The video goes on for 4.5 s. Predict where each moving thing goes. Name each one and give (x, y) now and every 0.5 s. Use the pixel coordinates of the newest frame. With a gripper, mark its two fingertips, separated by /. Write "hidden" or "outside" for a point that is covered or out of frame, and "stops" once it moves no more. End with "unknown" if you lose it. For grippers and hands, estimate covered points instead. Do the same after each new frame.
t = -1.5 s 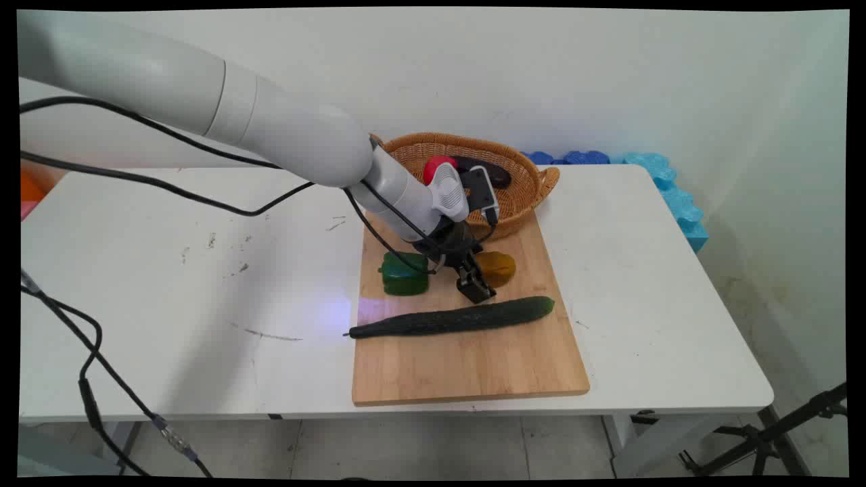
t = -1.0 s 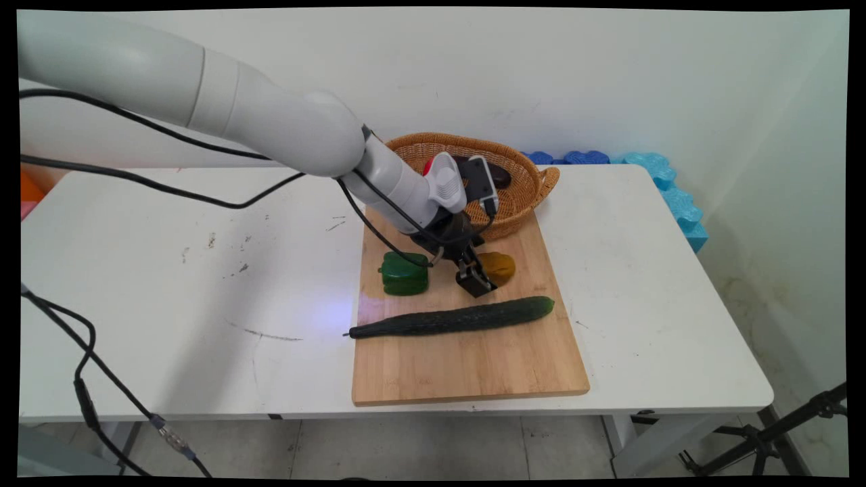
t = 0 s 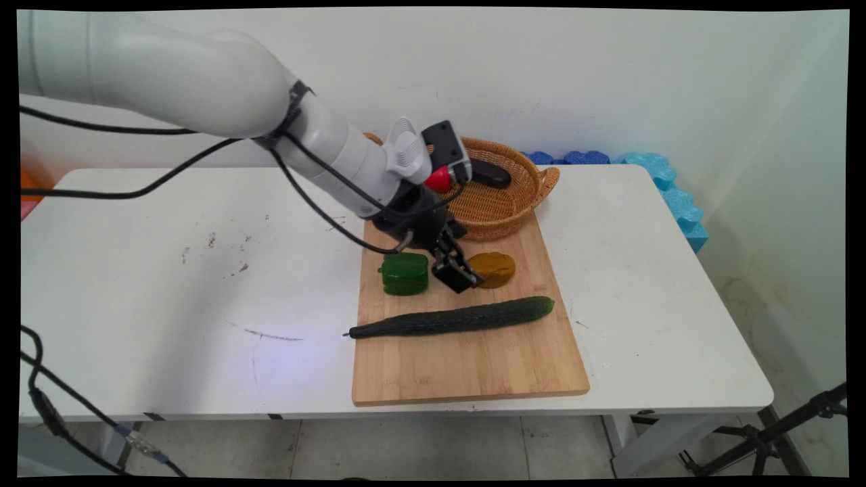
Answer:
dark green cucumber: (457, 319) (457, 319) (457, 319) (457, 319) (457, 319) (461, 319) (470, 307) (476, 263) (470, 210) (460, 177)
robot gripper: (470, 288)/(460, 234) (455, 309)/(449, 253) (453, 329)/(450, 272) (458, 340)/(454, 284) (459, 339)/(456, 300) (462, 333)/(459, 309) (470, 321)/(465, 298) (476, 275)/(472, 253) (467, 221)/(464, 200) (455, 187)/(454, 169)

